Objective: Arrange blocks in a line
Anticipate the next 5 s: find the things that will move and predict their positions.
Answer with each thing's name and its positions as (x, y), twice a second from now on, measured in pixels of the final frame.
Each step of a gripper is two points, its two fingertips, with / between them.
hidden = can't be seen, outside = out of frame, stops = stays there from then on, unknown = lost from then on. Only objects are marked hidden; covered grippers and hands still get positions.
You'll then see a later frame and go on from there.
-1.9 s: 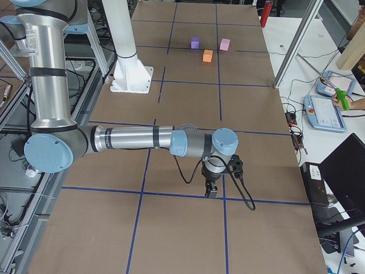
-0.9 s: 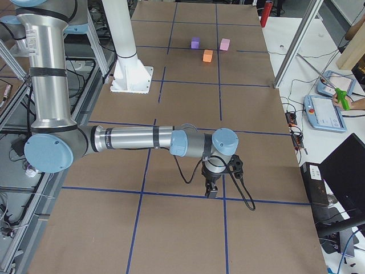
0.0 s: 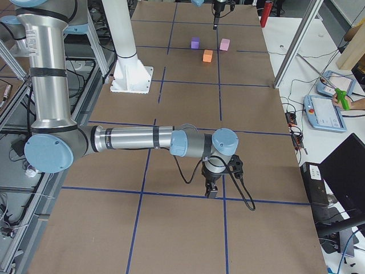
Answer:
orange block: (208, 56) (208, 56) (208, 56) (208, 56) (208, 56) (208, 46) (208, 35) (211, 34) (214, 33) (214, 35) (213, 38)
robot's left gripper: (209, 37)/(209, 43) (206, 47)/(206, 54) (207, 52)/(208, 58) (206, 53)/(207, 60) (206, 55)/(206, 61) (206, 52)/(207, 56) (208, 32)/(208, 36) (212, 20)/(211, 24) (215, 28)/(215, 31) (211, 38)/(211, 42) (210, 41)/(210, 45)

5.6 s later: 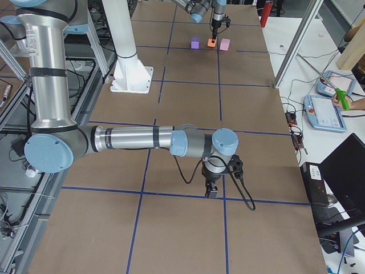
robot's left gripper: (210, 42)/(210, 45) (211, 40)/(211, 46) (212, 37)/(211, 43) (216, 16)/(215, 22) outside/(211, 0) outside/(199, 0) stops

